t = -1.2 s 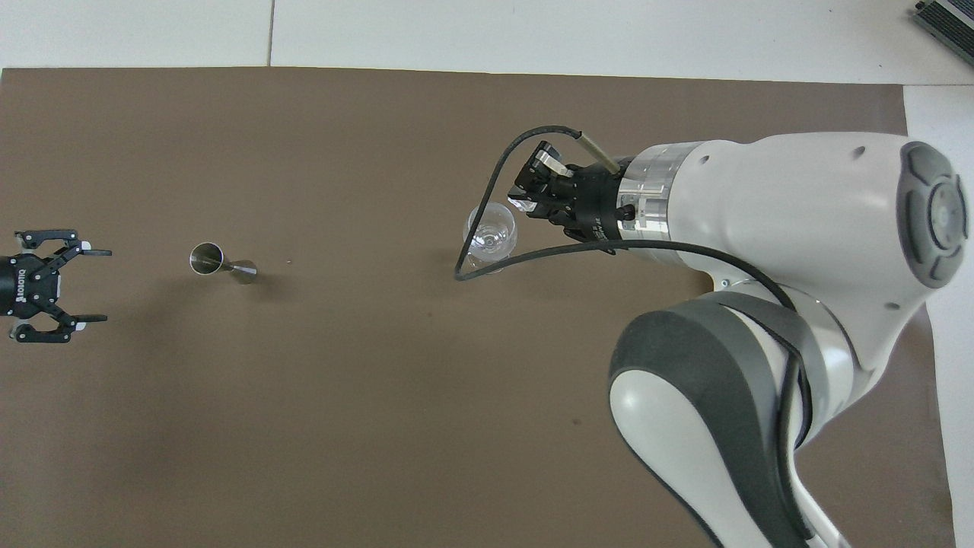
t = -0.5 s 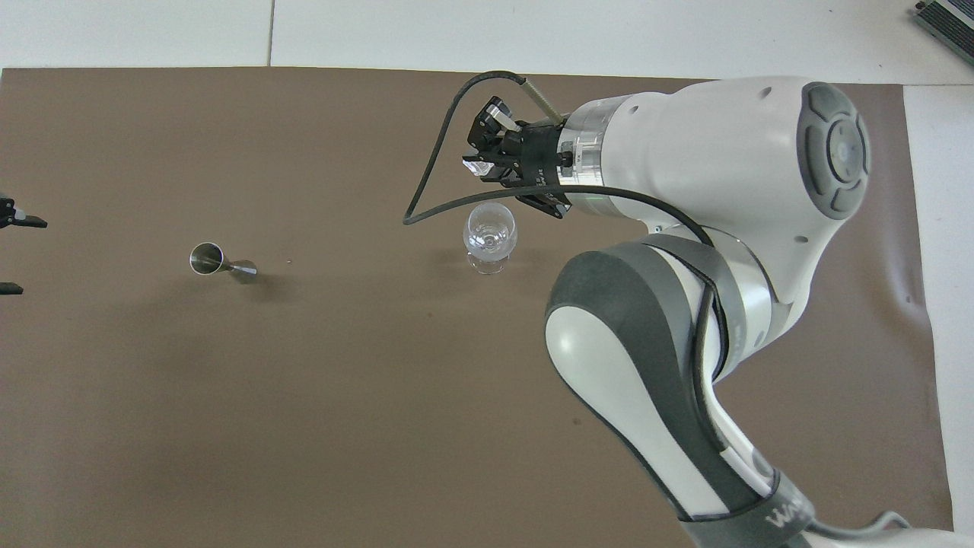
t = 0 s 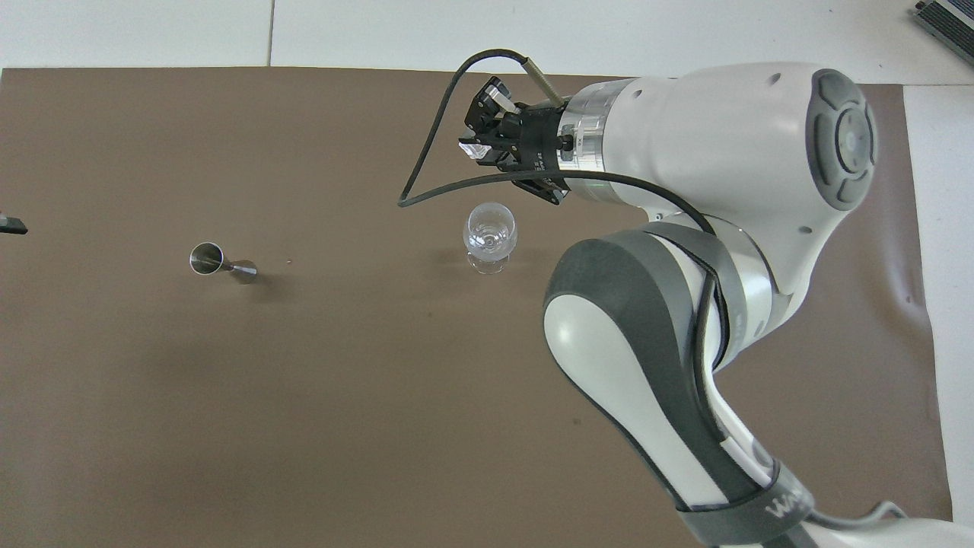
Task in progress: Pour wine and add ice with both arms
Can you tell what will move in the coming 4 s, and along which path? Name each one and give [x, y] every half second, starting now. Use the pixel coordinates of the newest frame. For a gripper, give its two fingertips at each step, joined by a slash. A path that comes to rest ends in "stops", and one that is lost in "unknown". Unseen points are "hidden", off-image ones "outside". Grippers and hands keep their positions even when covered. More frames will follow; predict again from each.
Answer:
clear ice cube: [473, 149] [481, 197] [482, 232] [483, 233] stops
robot's left gripper: [16, 227]/outside [68, 228]/[5, 264] [84, 239]/[7, 255] [94, 258]/[13, 270] [92, 266]/[3, 275] [95, 266]/[8, 275] [109, 267]/[21, 274] [113, 268]/[25, 274] [112, 248]/[26, 252]
robot's right gripper: [481, 154]/[467, 137] [489, 196]/[474, 183] [502, 235]/[487, 224] [503, 233]/[486, 220] [522, 237]/[474, 201] [613, 228]/[548, 196] [792, 253]/[711, 247] [862, 265]/[778, 260] [873, 253]/[789, 247]

